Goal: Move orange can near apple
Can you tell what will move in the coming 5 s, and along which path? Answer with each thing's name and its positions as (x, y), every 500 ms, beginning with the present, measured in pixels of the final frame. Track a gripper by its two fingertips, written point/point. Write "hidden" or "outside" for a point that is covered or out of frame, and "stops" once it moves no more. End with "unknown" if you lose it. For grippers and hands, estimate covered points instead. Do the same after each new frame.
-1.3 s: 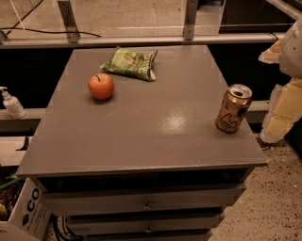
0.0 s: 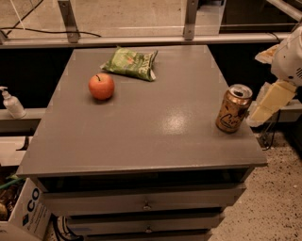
orange soda can: (234, 108) (234, 108) (234, 108) (234, 108) (234, 108) (234, 107) (228, 99) (212, 88) (197, 84) (176, 78) (155, 72)
robot gripper with yellow fingers: (251, 123)/(257, 57) (249, 123)/(259, 64) (246, 127)/(259, 75) (233, 127)/(247, 80) (227, 123)/(239, 84) (223, 116)/(233, 87) (216, 104)/(224, 80) (199, 92)/(207, 68) (185, 87)/(193, 64) (163, 81)/(172, 58) (142, 73)/(151, 52)

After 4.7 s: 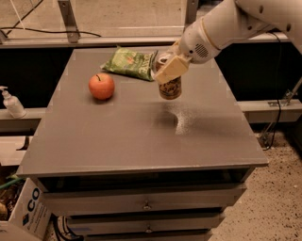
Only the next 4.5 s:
orange soda can: (168, 76) (149, 70) (134, 73) (124, 79) (119, 86) stops
robot gripper with yellow fingers: (156, 79)/(165, 56) (135, 72)/(145, 51) (122, 75)/(130, 53) (112, 81)/(121, 60) (107, 88)/(116, 66) (106, 89)/(116, 66) (106, 90)/(116, 66) (114, 98)/(125, 60) (132, 96)/(145, 56) (150, 95)/(166, 55)

